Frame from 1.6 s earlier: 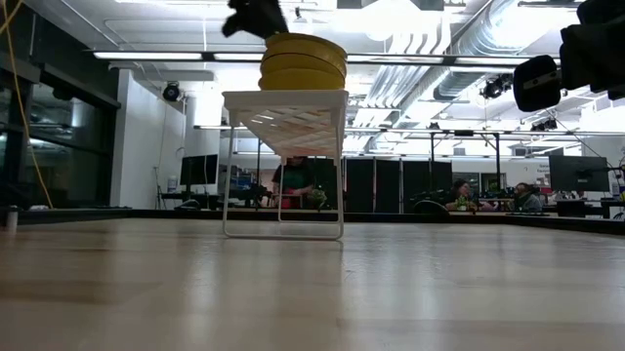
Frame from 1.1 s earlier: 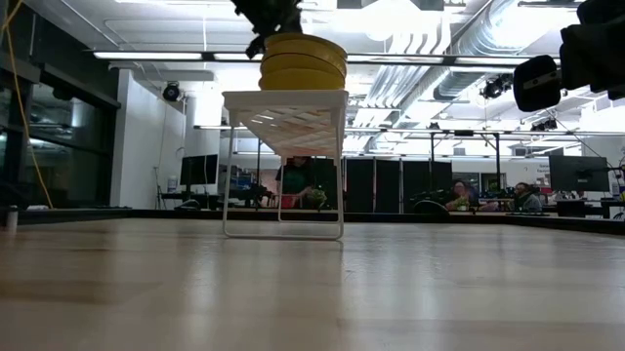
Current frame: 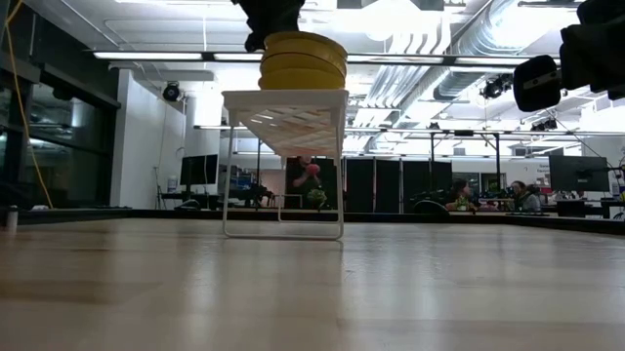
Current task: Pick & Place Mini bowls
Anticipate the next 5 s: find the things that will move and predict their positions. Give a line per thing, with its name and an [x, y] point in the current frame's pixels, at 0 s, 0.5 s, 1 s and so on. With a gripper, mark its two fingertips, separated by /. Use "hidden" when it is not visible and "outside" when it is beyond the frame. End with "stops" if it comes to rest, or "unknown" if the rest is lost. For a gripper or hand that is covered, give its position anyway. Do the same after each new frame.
robot's left gripper: [301, 60]/[305, 55] [307, 50]/[311, 44] [301, 36]/[306, 30] [294, 27]/[296, 27] [297, 36]/[297, 36] [305, 48]/[305, 48] [305, 55]/[305, 55] [290, 35]/[290, 35] [289, 41]/[289, 41] [291, 40]/[291, 40] [302, 45]/[302, 45]

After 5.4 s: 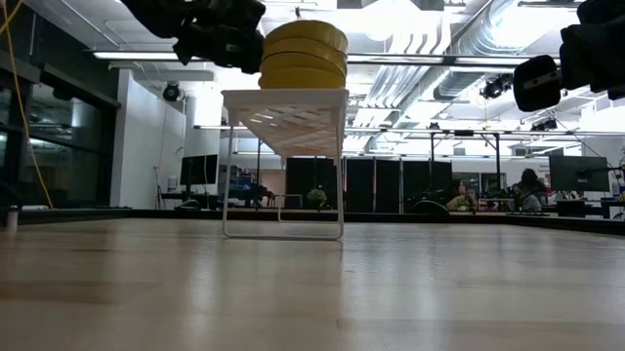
robot's left gripper: [299, 54]/[299, 54] [302, 55]/[302, 55] [275, 36]/[275, 36] [192, 51]/[192, 51] [108, 51]/[108, 51] [12, 58]/[9, 57] outside outside outside outside [44, 104]/[44, 103]

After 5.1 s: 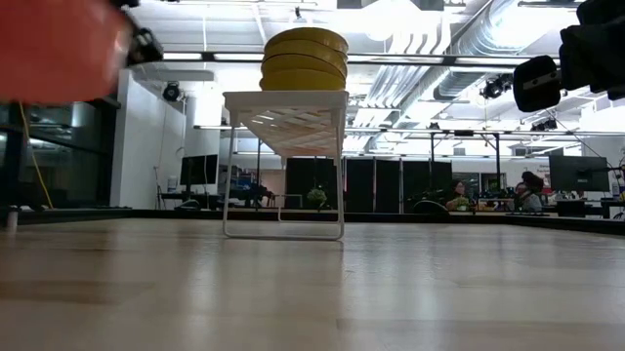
red bowl: [47, 47] [152, 60] [222, 74] [239, 90] [255, 98] [266, 99] [273, 99] hidden hidden hidden hidden
robot's left gripper: [75, 86]/[74, 86] [185, 70]/[185, 70] [209, 75]/[209, 75] [227, 89]/[227, 89] [238, 90]/[238, 90] [246, 85]/[246, 85] [258, 85]/[258, 85] [266, 89]/[266, 89] [280, 90]/[280, 90] [284, 96]/[284, 96] [283, 98]/[283, 98]
robot's right gripper: [567, 33]/[567, 33] [567, 33]/[567, 33] [567, 33]/[567, 33] [567, 33]/[567, 33] [566, 34]/[566, 34] [544, 43]/[544, 43] stops

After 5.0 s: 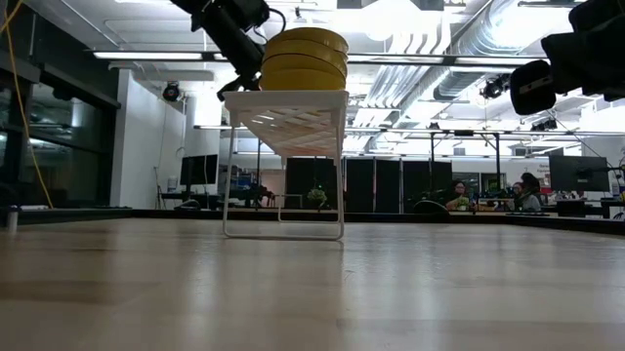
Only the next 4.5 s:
robot's left gripper: [283, 98]/[283, 98] [282, 99]/[287, 95] [277, 80]/[283, 75] [289, 67]/[293, 63] [249, 52]/[249, 47] [187, 61]/[180, 56] [160, 78]/[147, 77] [157, 90]/[145, 90] stops

